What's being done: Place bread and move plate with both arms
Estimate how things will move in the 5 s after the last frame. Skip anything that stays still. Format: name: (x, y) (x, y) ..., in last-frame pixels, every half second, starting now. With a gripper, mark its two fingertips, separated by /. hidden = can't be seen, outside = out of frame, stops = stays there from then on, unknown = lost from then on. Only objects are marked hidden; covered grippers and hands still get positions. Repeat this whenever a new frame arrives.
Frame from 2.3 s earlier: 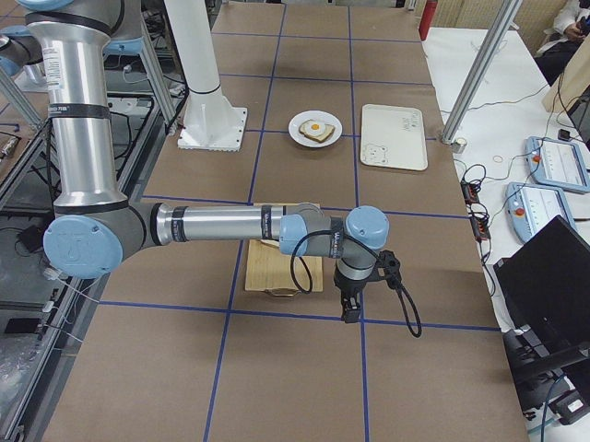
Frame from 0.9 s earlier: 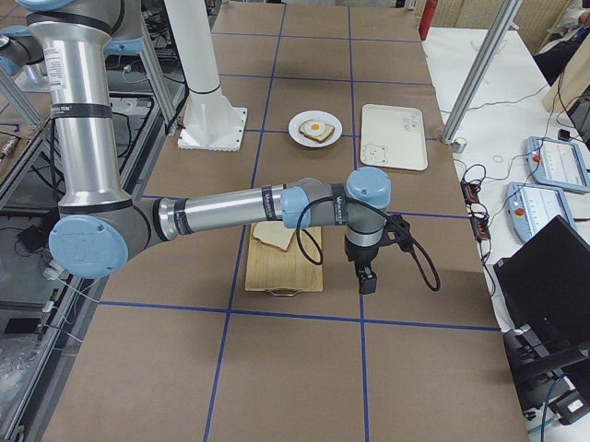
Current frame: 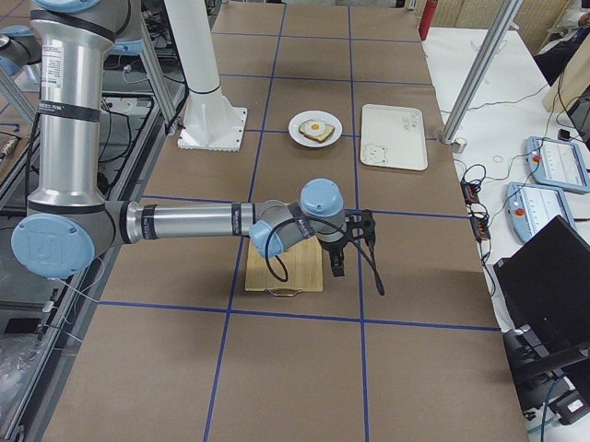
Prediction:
plain bread slice: (274, 234) (274, 234) (274, 234) (274, 234) (274, 234) (272, 233) (270, 231) (272, 228) (281, 218) hidden hidden
robot's right gripper: (337, 241)/(339, 270) (307, 228)/(305, 256) (291, 226)/(288, 250) (288, 232)/(286, 250) (287, 237)/(285, 253) (285, 244)/(285, 246) (283, 243)/(283, 243) (285, 234)/(285, 234) (293, 222)/(293, 222) (308, 197)/(308, 197) (336, 155)/(336, 155)

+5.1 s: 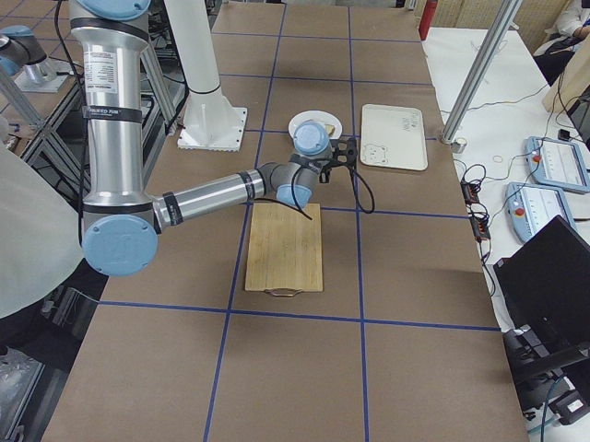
plain bread slice: hidden hidden (321, 102) (318, 113) (316, 125) stops
robot's left gripper: outside outside outside outside outside outside outside (354, 19)/(351, 23) (341, 59)/(341, 59) (333, 86)/(334, 85) (320, 108)/(320, 106)
robot's right gripper: (339, 145)/(339, 146) (338, 111)/(338, 111) (325, 108)/(325, 108) (322, 122)/(322, 122) (323, 132)/(322, 132) (333, 130)/(329, 138) (357, 137)/(355, 154) (366, 195)/(375, 216) (333, 272)/(344, 303) (312, 289)/(322, 322) (312, 287)/(321, 320)

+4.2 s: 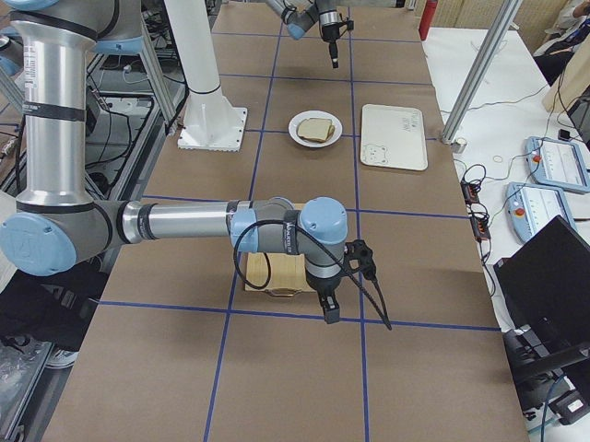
plain bread slice: (315, 128) (315, 128) (315, 128) (315, 128) (315, 128) (314, 129) (313, 130) (323, 125) (344, 118) (376, 124) (393, 127)
round white plate: (315, 129) (315, 129) (315, 129) (315, 129) (315, 129) (315, 129) (314, 128) (323, 124) (343, 118) (374, 123) (391, 127)
toast with fried egg: (316, 131) (316, 131) (316, 131) (316, 131) (316, 131) (315, 131) (315, 132) (324, 127) (344, 121) (376, 127) (392, 130)
robot's left gripper: (336, 70)/(337, 70) (331, 94)/(332, 92) (315, 111)/(315, 110) (310, 115)/(310, 114) (310, 119)/(310, 118) (308, 123)/(308, 123) (307, 122)/(308, 121) (312, 116)/(312, 116) (332, 108)/(332, 108) (362, 114)/(363, 113) (376, 123)/(377, 123)
robot's right gripper: (320, 285)/(330, 318) (312, 288)/(322, 321) (312, 287)/(321, 320) (312, 287)/(321, 320) (312, 287)/(321, 321) (311, 288)/(321, 321) (312, 287)/(321, 321) (311, 288)/(320, 321) stops

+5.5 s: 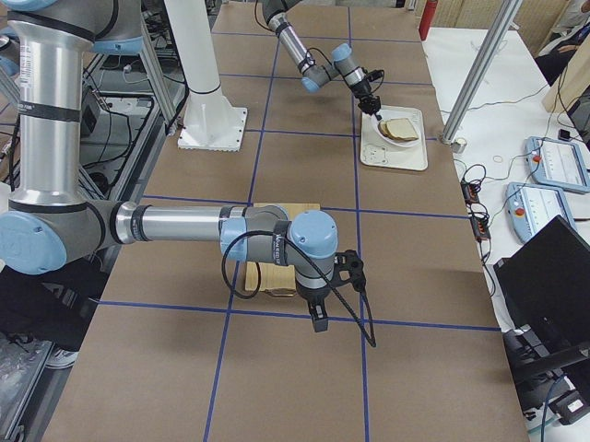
robot's left gripper: (376, 118)/(381, 117) (363, 98)/(370, 98) (363, 58)/(363, 64) (367, 8)/(361, 19) outside outside stops

